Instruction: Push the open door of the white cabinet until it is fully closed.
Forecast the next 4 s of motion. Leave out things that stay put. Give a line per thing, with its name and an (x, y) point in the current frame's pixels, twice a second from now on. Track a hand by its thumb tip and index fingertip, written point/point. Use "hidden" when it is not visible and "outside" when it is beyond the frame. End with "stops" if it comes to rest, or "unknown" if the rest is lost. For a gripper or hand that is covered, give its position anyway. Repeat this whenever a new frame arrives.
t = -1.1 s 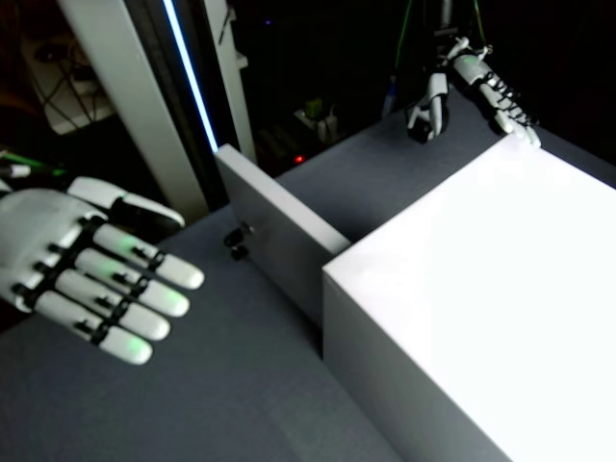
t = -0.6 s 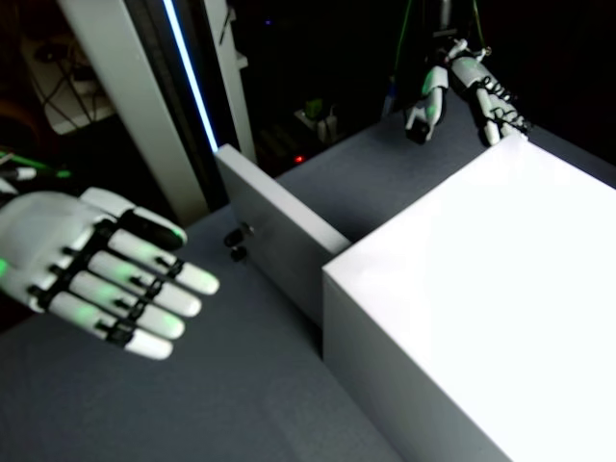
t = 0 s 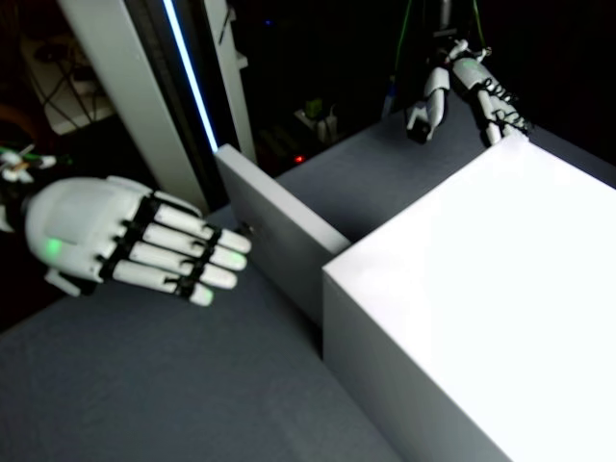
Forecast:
white cabinet door: (283, 240) (287, 237) (311, 225) (345, 218) (372, 218) (405, 231) hidden hidden hidden
left robot hand: (200, 216)/(247, 246) (215, 202)/(265, 228) (234, 193)/(290, 217) (264, 176)/(325, 195) (295, 173)/(359, 176) (334, 177)/(394, 178) (351, 182)/(415, 184) (336, 170)/(402, 171) (299, 156)/(370, 154)
right robot hand: (422, 139)/(497, 143) (423, 137)/(500, 141) (426, 135)/(505, 136) (428, 133)/(511, 131) (429, 131)/(515, 127) stops

